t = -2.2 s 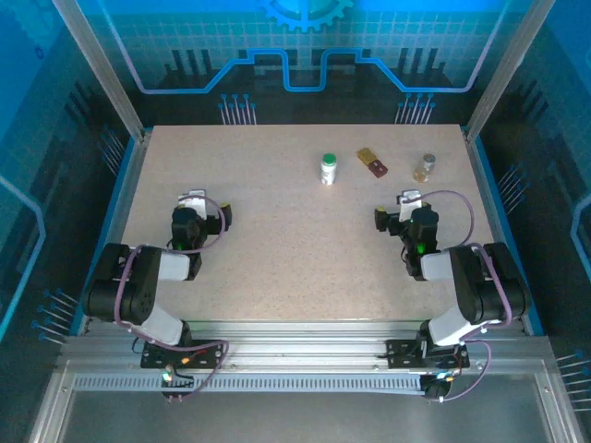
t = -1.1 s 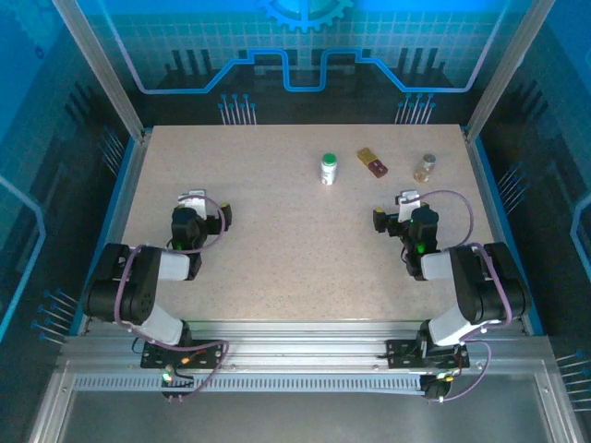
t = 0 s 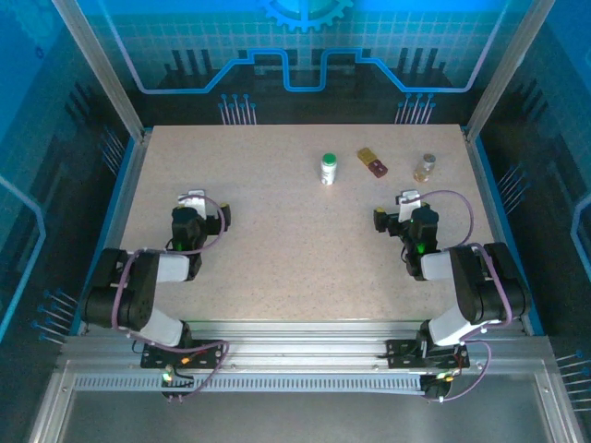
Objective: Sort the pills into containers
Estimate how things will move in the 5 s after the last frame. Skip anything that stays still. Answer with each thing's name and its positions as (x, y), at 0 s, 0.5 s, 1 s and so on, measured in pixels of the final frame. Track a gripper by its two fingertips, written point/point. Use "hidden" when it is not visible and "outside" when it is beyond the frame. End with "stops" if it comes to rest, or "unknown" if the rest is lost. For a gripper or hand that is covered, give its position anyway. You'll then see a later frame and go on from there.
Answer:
red and yellow pill organizer: (372, 162) (372, 162) (372, 162) (372, 162) (372, 164) (365, 178) (350, 209) (335, 234) (331, 233) stops
robot's left gripper: (190, 207)/(221, 206) (168, 203)/(196, 187) (207, 194)/(236, 183) (221, 205)/(250, 197) (225, 211)/(253, 204) (226, 214)/(255, 206) (230, 221)/(259, 216) (221, 230)/(251, 224) (223, 233)/(253, 228) (253, 233)/(279, 236) (278, 232)/(301, 239)
robot's right gripper: (381, 208)/(412, 204) (393, 189)/(428, 190) (367, 156)/(394, 149) (362, 156)/(382, 147) (361, 167)/(375, 162) (378, 170)/(386, 168) (362, 225)/(372, 228) (334, 227)/(346, 234) (331, 223)/(349, 230) (343, 209)/(357, 209) (332, 218)/(345, 217)

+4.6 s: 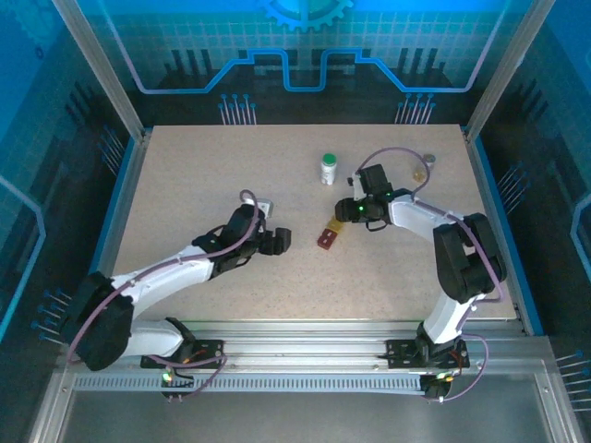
robot's left gripper: (260, 231)/(285, 235) (280, 233)/(302, 241) (282, 233)/(304, 241) (283, 232)/(305, 239) (282, 231)/(305, 238) (292, 237)/(313, 245) (308, 243)/(326, 249) (308, 244)/(327, 247) (310, 249)/(329, 252) (312, 244)/(332, 246) (309, 244)/(326, 248)
robot's right gripper: (339, 213)/(353, 213) (332, 220)/(345, 220) (330, 225)/(340, 226) (330, 225)/(339, 229) (330, 225)/(340, 229) (333, 225)/(339, 228) (332, 226)/(337, 229) (332, 227)/(337, 230) (331, 228)/(336, 231) (331, 229)/(336, 232) (326, 224)/(332, 227)

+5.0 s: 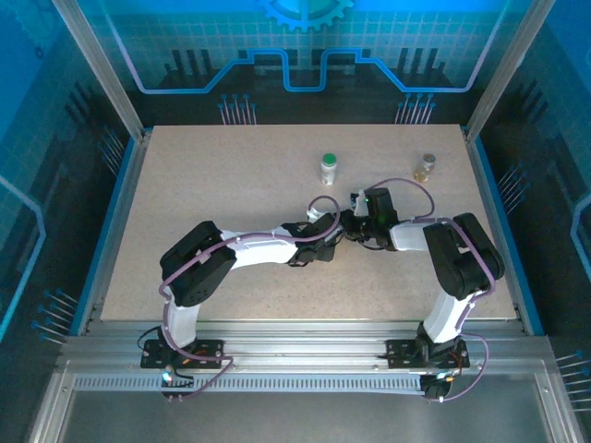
red and yellow pill organizer: (331, 236) (331, 236) (328, 235) (323, 233) (319, 232) stops
robot's left gripper: (309, 244)/(326, 248) (309, 245)/(324, 248) (310, 245)/(323, 247) (302, 248)/(318, 247) (295, 242)/(314, 241) (298, 242)/(321, 244) (294, 240)/(319, 243) (290, 235)/(316, 238) (281, 230)/(307, 232) (275, 232)/(301, 233) (279, 223)/(305, 224)

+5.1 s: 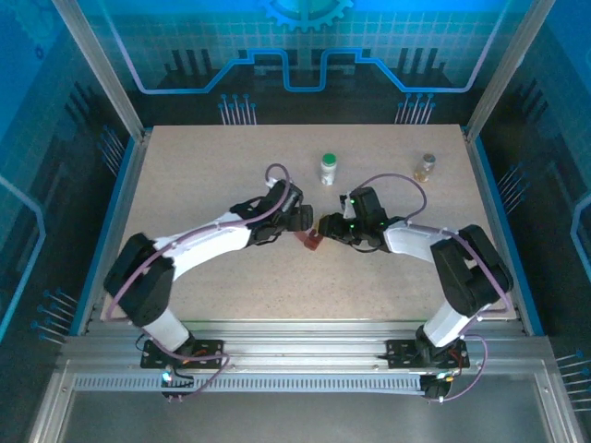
red and yellow pill organizer: (318, 233) (316, 232) (311, 223) (312, 217) stops
clear pill bottle: (424, 169) (424, 169) (424, 169) (424, 169) (424, 169) (424, 169) (424, 169) (424, 169) (425, 169) (407, 172) (385, 175)
robot's left gripper: (277, 215)/(304, 215) (234, 226)/(264, 224) (222, 230)/(253, 228) (219, 231)/(250, 229) (220, 232)/(251, 230) (222, 233)/(252, 231) (222, 238)/(252, 238) (229, 234)/(257, 235) (231, 234)/(259, 235) (231, 234)/(259, 236) (240, 235)/(267, 237)
robot's right gripper: (319, 229)/(328, 232) (311, 244)/(323, 247) (301, 233)/(312, 236) (300, 225)/(312, 227) (312, 220)/(325, 222) (325, 209)/(338, 210) (405, 167)/(425, 168) (416, 160)/(438, 161) (420, 157)/(438, 159) (422, 158)/(433, 159) (418, 166)/(429, 168)

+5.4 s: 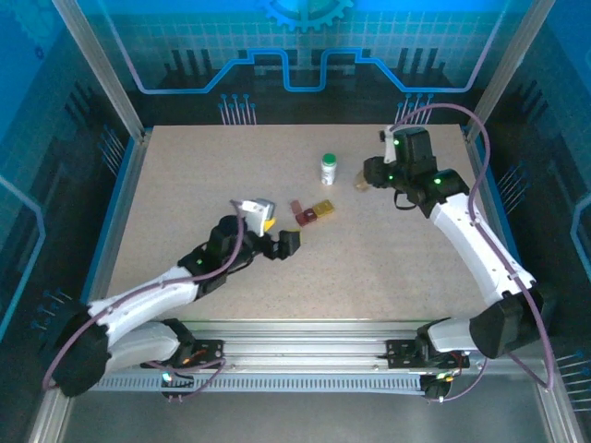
clear pill bottle: (367, 178) (324, 210) (317, 215) (317, 218) (316, 226) (315, 234) (312, 231) (301, 217) (298, 214) (298, 215) (301, 224)
grey bottle cap: hidden hidden hidden hidden hidden (325, 227) (320, 224) (307, 208) hidden (304, 207) (308, 216)
robot's left gripper: (274, 221)/(299, 231) (308, 210)/(325, 234) (312, 211)/(326, 234) (315, 216)/(326, 236) (316, 223)/(324, 238) (319, 239)/(321, 256) (309, 236)/(314, 252) (296, 218)/(307, 231) (295, 215)/(307, 227) (294, 214)/(306, 225) (303, 230)/(310, 247)
robot's right gripper: (370, 167)/(382, 166) (328, 198)/(339, 195) (319, 204)/(328, 202) (319, 206)/(328, 204) (319, 213)/(328, 208) (320, 242)/(319, 223) (318, 228)/(322, 193) (318, 183)/(339, 179) (297, 199)/(316, 196) (299, 200)/(305, 199) (306, 229)/(306, 220)

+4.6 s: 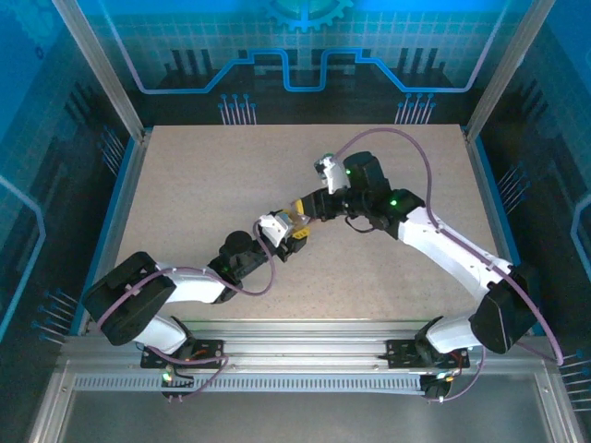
clear pill bottle: (298, 215) (302, 226) (305, 237) (302, 223) (298, 215) (297, 215) (298, 222) (301, 239) (295, 238) (286, 222) (286, 223)
grey bottle cap: (304, 207) (308, 218) (313, 229) (310, 216) (305, 206) hidden hidden (313, 225) (320, 223) (332, 218) (346, 220)
robot's left gripper: (295, 216)/(307, 228) (304, 232)/(311, 250) (306, 237)/(311, 255) (299, 224)/(308, 239) (292, 212)/(304, 224) (290, 209)/(303, 220) (294, 212)/(306, 224) (306, 236)/(311, 255) (301, 233)/(307, 249) (271, 229)/(284, 240) (276, 221)/(287, 233)
robot's right gripper: (301, 204)/(306, 202) (308, 232)/(307, 223) (314, 249)/(307, 221) (308, 205)/(322, 179) (297, 186)/(319, 183) (290, 199)/(309, 197) (294, 206)/(303, 201) (307, 242)/(304, 228) (309, 231)/(309, 216) (319, 225)/(326, 215) (337, 222)/(346, 214)

